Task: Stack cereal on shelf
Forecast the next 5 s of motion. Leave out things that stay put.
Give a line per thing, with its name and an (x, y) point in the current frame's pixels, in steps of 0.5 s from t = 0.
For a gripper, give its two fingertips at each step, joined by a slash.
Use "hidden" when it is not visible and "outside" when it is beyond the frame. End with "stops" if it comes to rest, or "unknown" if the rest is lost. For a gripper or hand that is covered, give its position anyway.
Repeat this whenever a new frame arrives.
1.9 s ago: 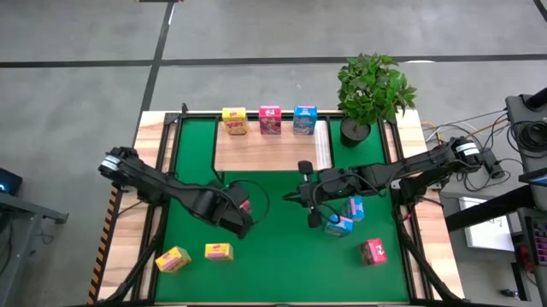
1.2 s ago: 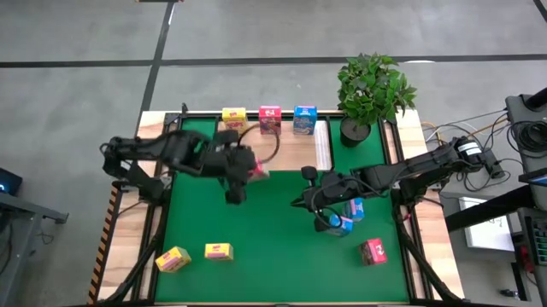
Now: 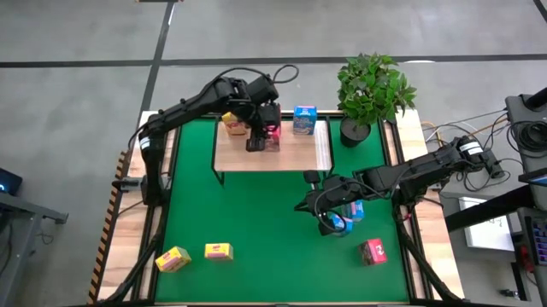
robot's left gripper: (269, 129)/(269, 138) (270, 126)/(269, 139) (263, 132)/(262, 148) (256, 193)/(251, 211) (256, 218)/(250, 235) (255, 216)/(251, 231) (247, 208)/(243, 224) (227, 182)/(227, 198) stops
robot's right gripper: (294, 209)/(294, 209) (294, 209)/(294, 209) (293, 209)/(293, 209) (290, 208)/(290, 208) (289, 208)/(289, 208) (289, 208)/(289, 208) (289, 207)/(289, 207) (288, 200)/(288, 200) (286, 191)/(286, 191) (285, 195)/(285, 195) (306, 199)/(306, 199)

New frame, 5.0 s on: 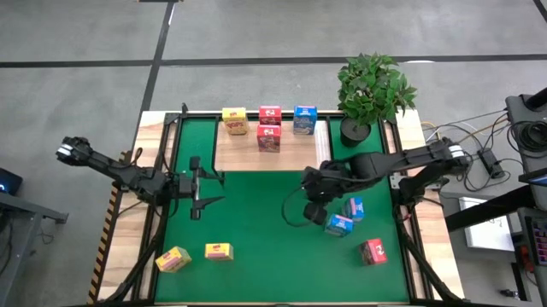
blue cereal box: (338, 225) (338, 225) (338, 225) hidden hidden (338, 225) (332, 228) (313, 229) (300, 217) (294, 184) (305, 148)
robot's right gripper: (306, 199)/(306, 199) (315, 212)/(315, 212) (318, 217)/(321, 211) (332, 234)/(331, 216) (336, 234)/(337, 217) (337, 231)/(339, 217) (331, 232)/(332, 223) (317, 231)/(317, 222) (306, 218)/(307, 209) (300, 185)/(300, 176) (306, 152)/(305, 144)

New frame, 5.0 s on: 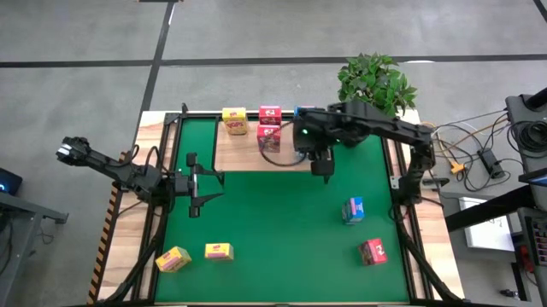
blue cereal box: (305, 148) (304, 136) (302, 139) (301, 138) hidden hidden (304, 138) (306, 138) stops
robot's right gripper: (306, 152)/(305, 144) (301, 140)/(301, 132) (301, 140)/(301, 128) (296, 133)/(297, 121) (287, 137)/(287, 133) (293, 130)/(293, 130) (287, 129)/(287, 129) (291, 126)/(291, 126) (295, 125)/(295, 125) (302, 127)/(302, 127) (296, 114)/(296, 114)

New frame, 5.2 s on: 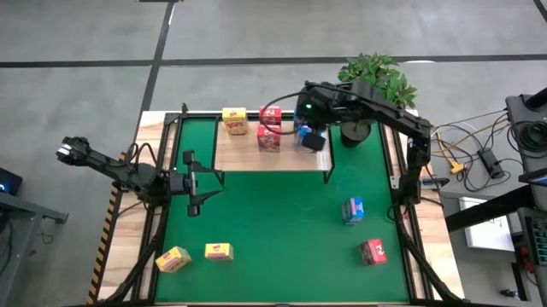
robot's left gripper: (222, 172)/(223, 189) (222, 172)/(223, 189) (222, 172)/(223, 189) (222, 172)/(223, 189) (224, 173)/(224, 190) (230, 206)/(228, 222) (218, 245)/(217, 261) (216, 240)/(219, 257) (216, 242)/(218, 258) (218, 246)/(219, 257) (220, 248)/(220, 258)
robot's right gripper: (308, 120)/(308, 120) (321, 131)/(321, 131) (320, 132)/(320, 132) (317, 127)/(317, 127) (300, 157)/(300, 157) (291, 198)/(291, 197) (291, 202)/(291, 202) (292, 210)/(292, 210) stops

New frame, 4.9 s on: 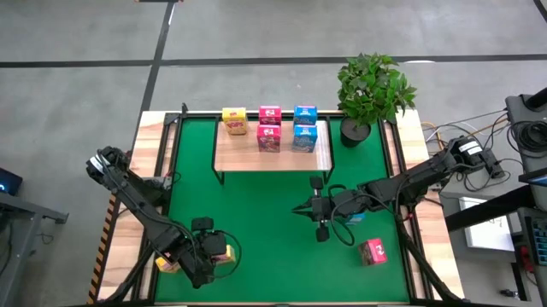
yellow cereal box: (221, 254) (227, 212) (232, 171) (235, 144) (233, 138) stops
robot's left gripper: (219, 247)/(219, 258) (231, 222)/(228, 233) (238, 166)/(235, 176) (233, 131)/(231, 140) (230, 129)/(229, 137) (232, 132)/(231, 140) (233, 128)/(232, 137) (232, 126)/(232, 138) (225, 124)/(225, 136) (236, 168)/(234, 183) (239, 207)/(235, 222)

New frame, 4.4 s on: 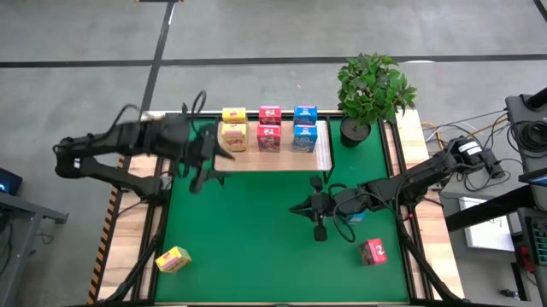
blue cereal box: (353, 210) (353, 210) (353, 210) (353, 210) hidden hidden (333, 206) (305, 189) (296, 169) (298, 156) (301, 154)
robot's left gripper: (235, 159)/(232, 173) (239, 202)/(235, 217) (241, 212)/(238, 226) stops
robot's right gripper: (290, 210)/(290, 210) (290, 208)/(290, 207) (346, 208)/(346, 208) (353, 208)/(359, 204) (347, 216)/(362, 208) (349, 217)/(359, 212) (341, 214)/(347, 210) (312, 197)/(317, 190) (308, 172)/(308, 164) (304, 162)/(304, 153) (304, 159)/(305, 149)

